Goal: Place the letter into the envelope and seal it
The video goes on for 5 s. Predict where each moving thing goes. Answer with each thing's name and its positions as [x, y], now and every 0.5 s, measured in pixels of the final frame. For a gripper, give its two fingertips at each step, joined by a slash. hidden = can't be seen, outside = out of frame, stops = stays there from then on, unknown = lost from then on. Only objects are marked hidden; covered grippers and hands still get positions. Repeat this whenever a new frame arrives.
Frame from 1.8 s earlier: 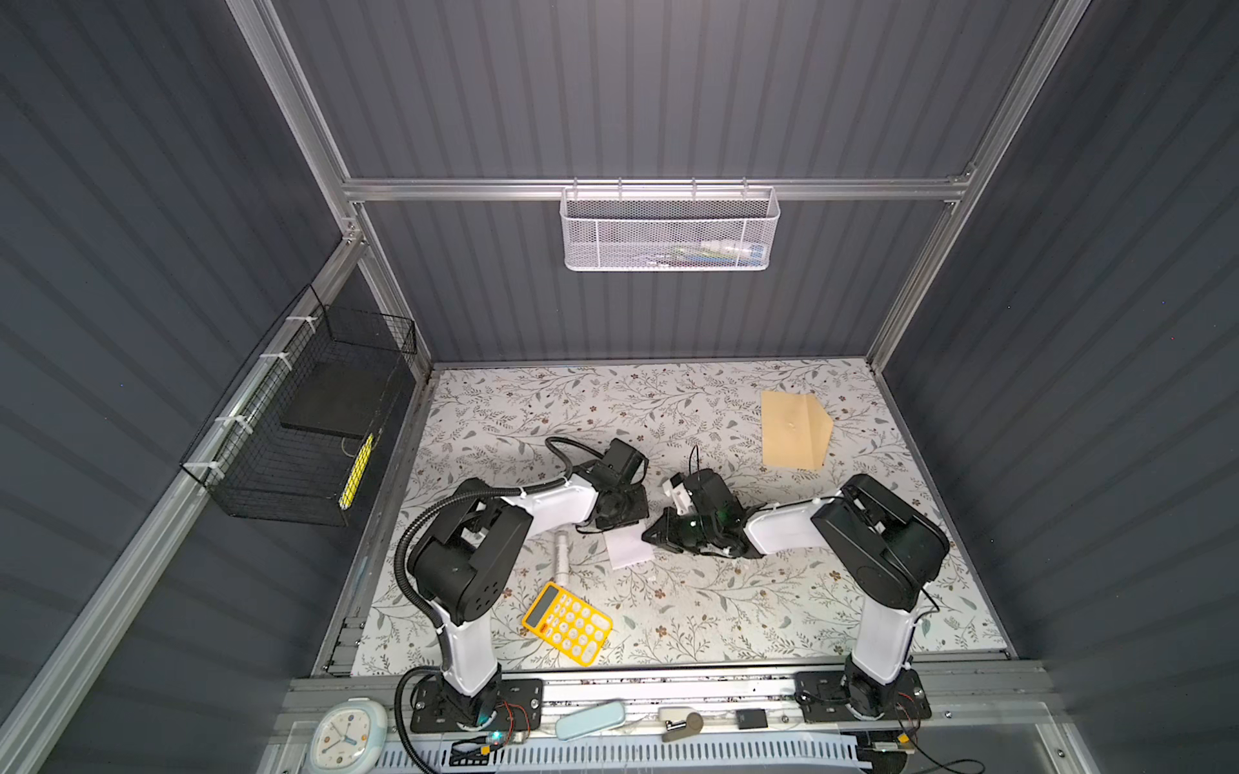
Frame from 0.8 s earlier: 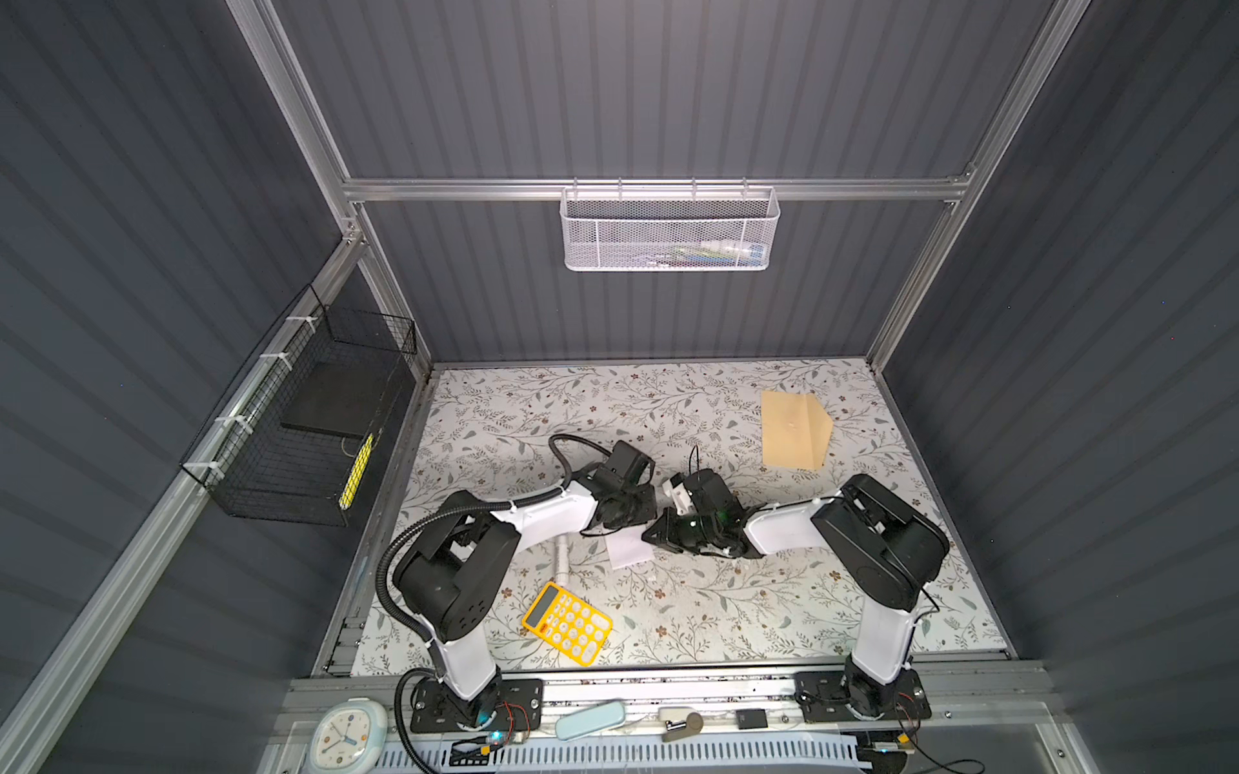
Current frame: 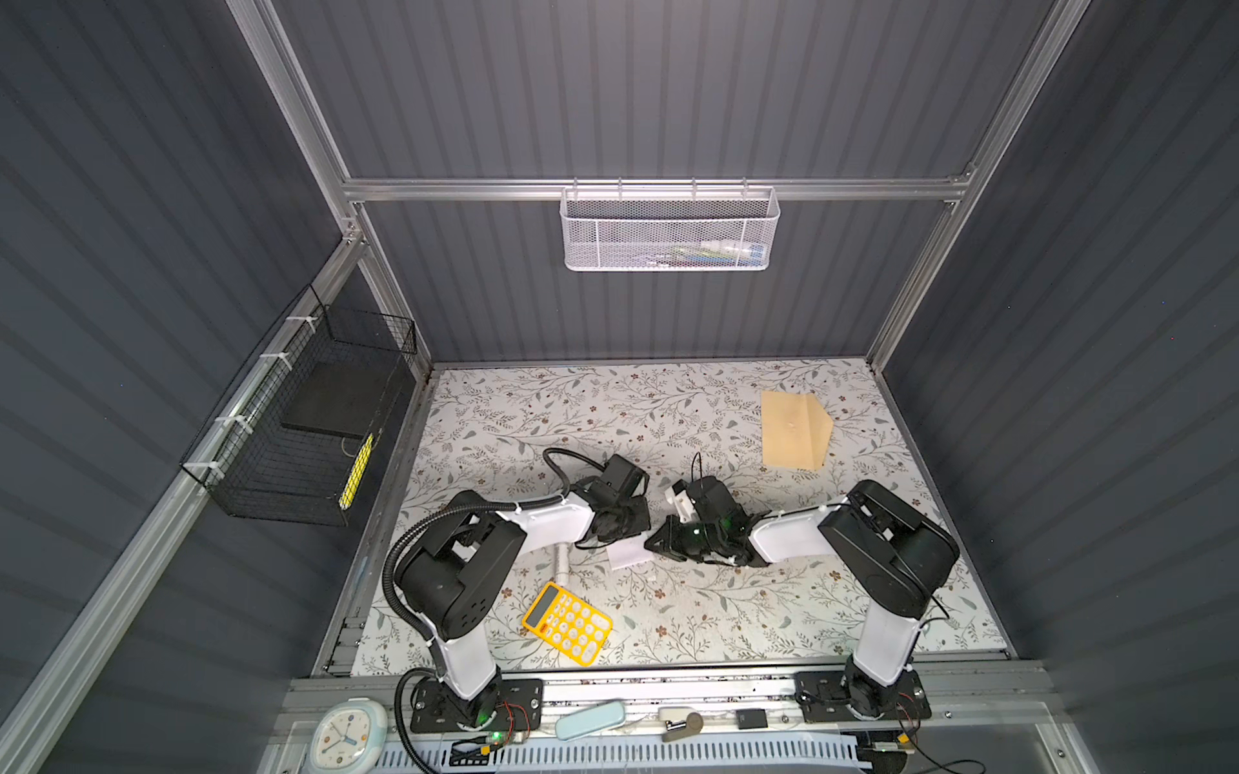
tan envelope: [794, 430] [794, 430] [794, 430] [794, 430] [794, 430] [794, 430] [794, 430] [794, 430] [793, 430] [785, 432] [771, 445]
robot's left gripper: [640, 525]/[640, 525] [641, 525]/[641, 525] [642, 524]/[643, 524] [642, 523]/[656, 520] [644, 505]/[670, 500] [647, 489]/[676, 486] [661, 482]/[692, 478] [694, 464]/[721, 458] [722, 455]/[738, 450] [727, 461]/[736, 459] [703, 476]/[710, 473]
robot's right gripper: [644, 545]/[644, 545] [648, 558]/[648, 558] [661, 567]/[669, 570] [702, 523]/[731, 533] [771, 488]/[808, 507] [803, 411]/[837, 431] [793, 407]/[819, 426] [790, 419]/[814, 437] [789, 428]/[811, 446] [785, 438]/[800, 449] [772, 460]/[783, 465]

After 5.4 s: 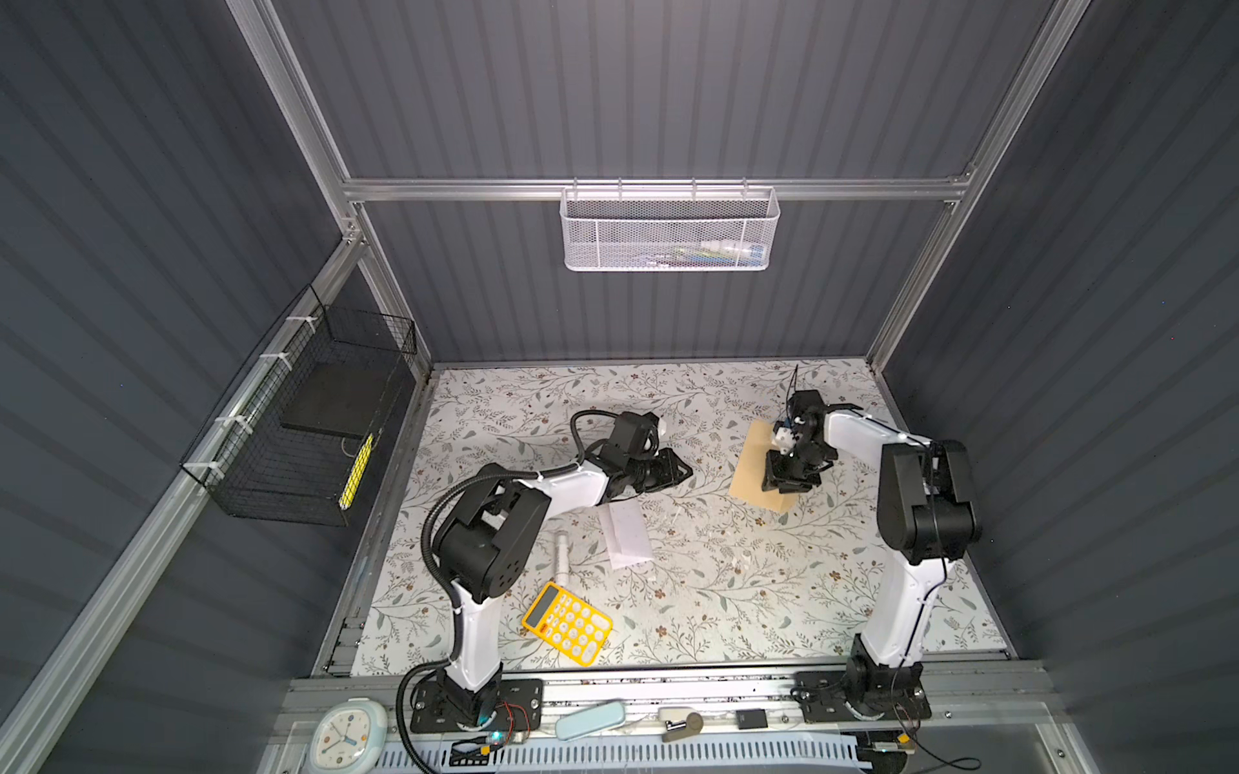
tan envelope: [767, 466] [752, 497] [749, 503] [747, 500] [744, 495] [742, 494] [745, 508] [743, 511] [740, 505] [709, 486] [701, 485]
robot's left gripper: [685, 475]/[693, 472] [677, 491]/[685, 488] [711, 501]/[717, 499] [717, 509]/[718, 509] [717, 511]/[717, 511] [711, 512]/[711, 512] [710, 510]/[710, 510] [710, 509]/[710, 509] [709, 509]/[709, 509] [657, 496]/[664, 494] [607, 460]/[641, 451]
robot's right gripper: [764, 488]/[779, 490] [737, 529]/[763, 530] [748, 492]/[772, 505] [742, 490]/[762, 505] [735, 479]/[751, 493] [733, 487]/[747, 500] [738, 500]/[755, 513] [738, 504]/[749, 512] [735, 503]/[735, 503] [704, 485]/[704, 485] [674, 476]/[675, 476]

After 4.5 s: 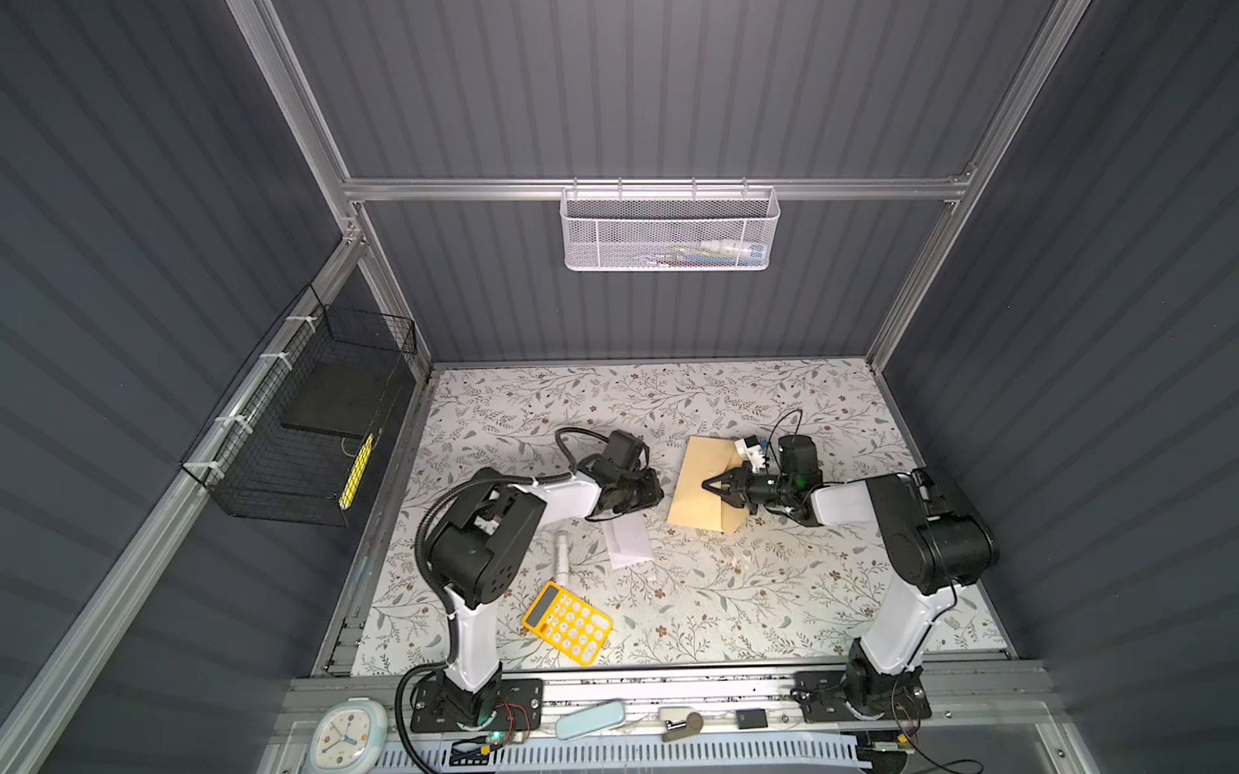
white folded letter: [625, 530] [625, 530] [625, 530] [625, 530] [628, 526] [636, 509] [647, 486] [658, 462] [658, 468] [656, 472] [680, 467]
robot's left gripper: [657, 496]/[664, 494] [607, 460]/[641, 451] [592, 526]/[626, 513] [609, 531]/[634, 517] [631, 529]/[632, 528] [639, 495]/[639, 495] [657, 471]/[657, 471] [660, 468]/[660, 468] [658, 473]/[658, 473] [654, 480]/[658, 478] [615, 455]/[651, 448]
robot's right gripper: [704, 485]/[704, 485] [674, 476]/[675, 476] [678, 476]/[693, 486] [688, 485]/[710, 497] [697, 491]/[725, 504] [702, 473]/[725, 490] [678, 476]/[688, 489] [666, 485]/[672, 492] [667, 487]/[671, 491] [670, 489]/[671, 489] [694, 483]/[694, 483]

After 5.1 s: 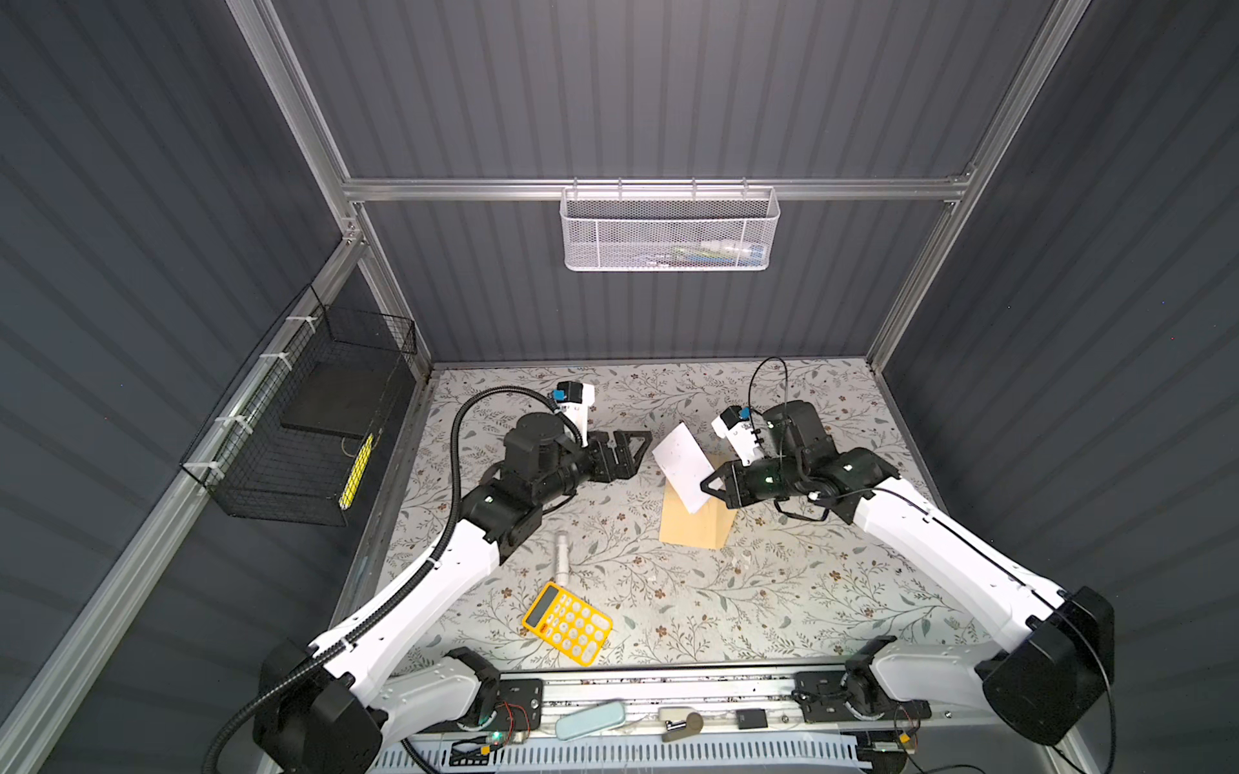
white folded letter: [685, 466] [695, 497] [691, 516] [688, 521] [690, 500] [697, 414] [709, 413] [722, 413] [733, 414] [733, 441] [731, 480]
robot's left gripper: [611, 437]/[651, 437] [653, 450]/[675, 490] [669, 479]/[675, 512] [674, 497]/[675, 511] [677, 499]/[677, 499] [679, 417]/[679, 417] [713, 416]/[713, 416] [714, 415]/[714, 415] [702, 430]/[709, 425] [645, 458]/[684, 450] [663, 492]/[701, 489]
robot's right gripper: [700, 484]/[700, 484] [712, 509]/[712, 509] [708, 523]/[708, 523] [706, 526]/[706, 526] [704, 520]/[720, 496] [750, 449]/[767, 455] [739, 433]/[742, 443] [736, 430]/[735, 436] [729, 429]/[729, 429] [735, 446]/[735, 446] [732, 488]/[733, 488]

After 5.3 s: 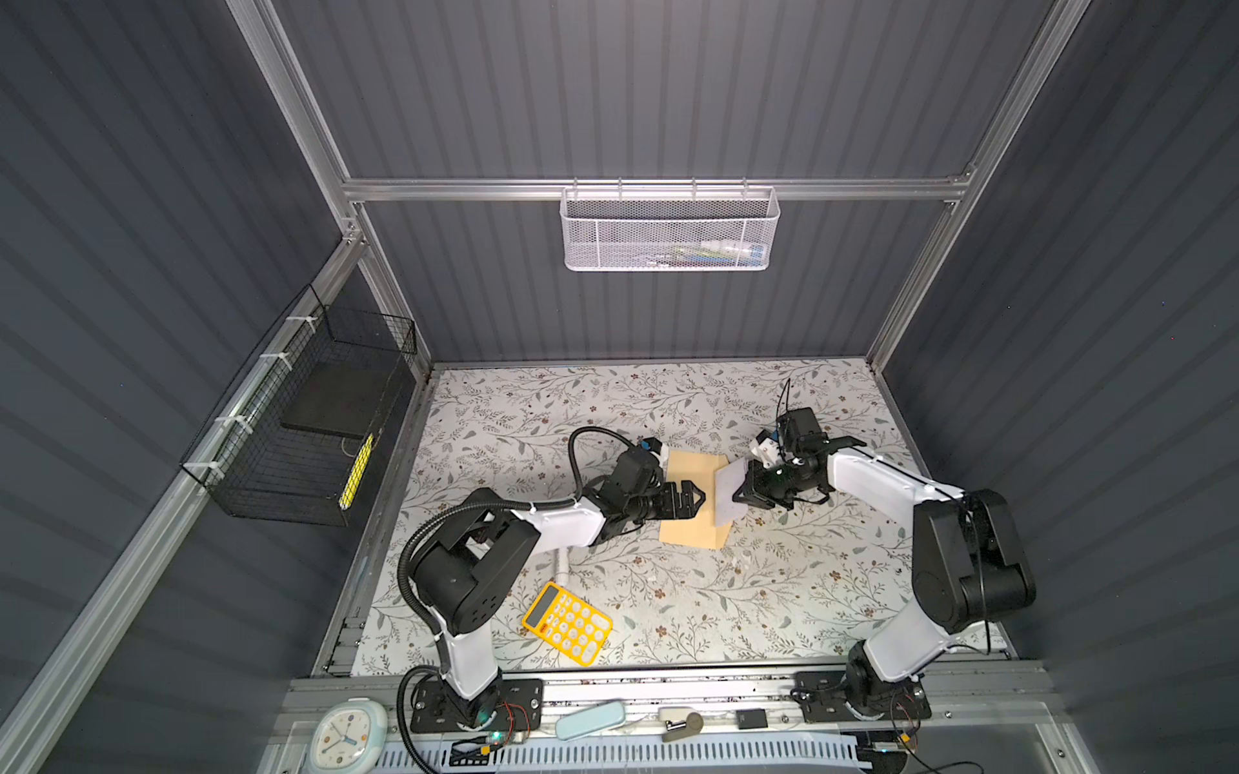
white folded letter: [732, 491] [726, 499] [719, 499] [709, 499] [709, 499] [709, 499] [708, 499] [706, 499] [702, 499] hidden hidden
robot's right gripper: [734, 496]/[734, 497] [735, 503]/[735, 503] [729, 505]/[729, 505] [714, 505]/[715, 505] [717, 495]/[731, 502] [722, 495]/[729, 499] [723, 500]/[728, 503] [720, 500]/[725, 502] stops

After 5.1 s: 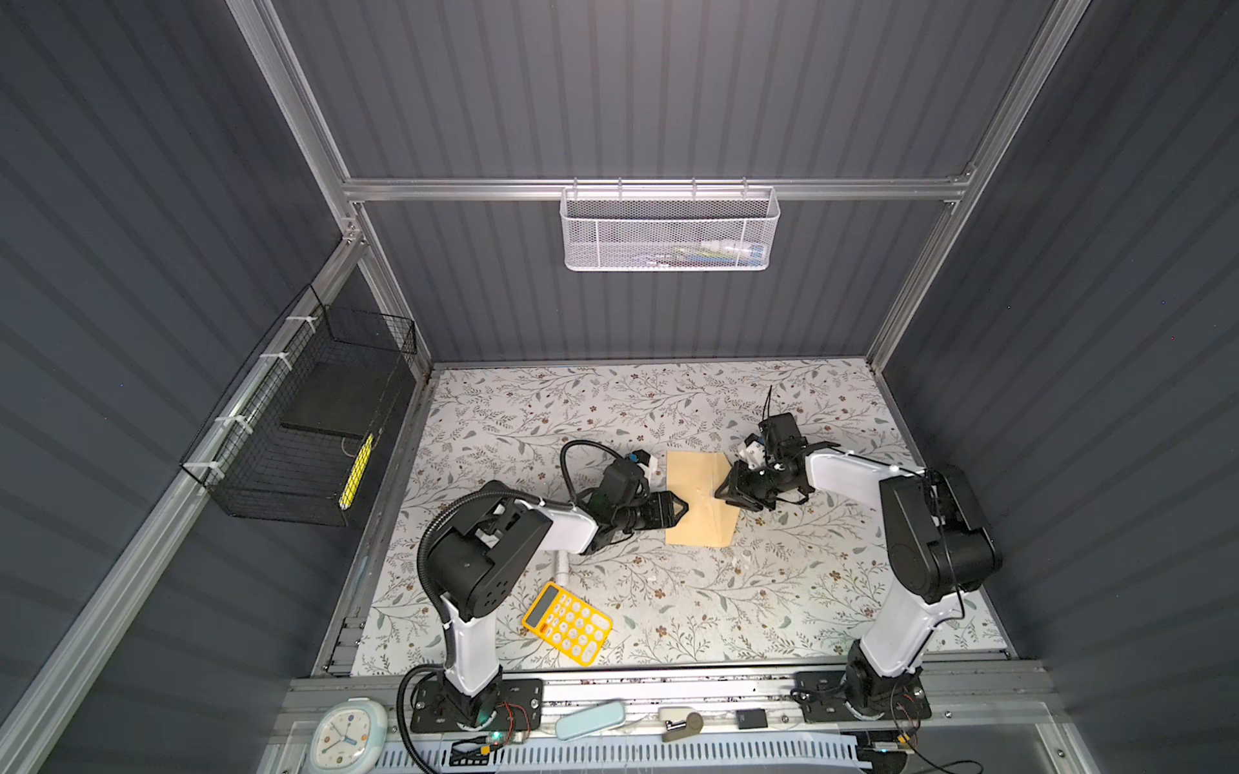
white glue stick: [563, 557] [563, 557] [563, 557] [563, 557] [563, 557] [563, 557] [563, 557] [563, 557] [568, 555] [590, 545] [626, 530]
robot's left gripper: [667, 511]/[688, 509] [661, 509]/[689, 507] [627, 469]/[669, 472] [565, 486]/[616, 490] [543, 522]/[596, 522] [548, 561]/[588, 561] [549, 566]/[578, 565] [553, 566]/[575, 566] [561, 563]/[574, 563] [596, 542]/[606, 545] [630, 524]/[639, 529]
robot's right gripper: [716, 493]/[726, 498] [724, 482]/[739, 489] [734, 467]/[766, 471] [743, 476]/[777, 476] [742, 492]/[775, 493] [738, 496]/[768, 498] [729, 500]/[757, 502] [724, 502]/[751, 504] [723, 502]/[751, 504] [721, 501]/[747, 508] [701, 498]/[719, 507]

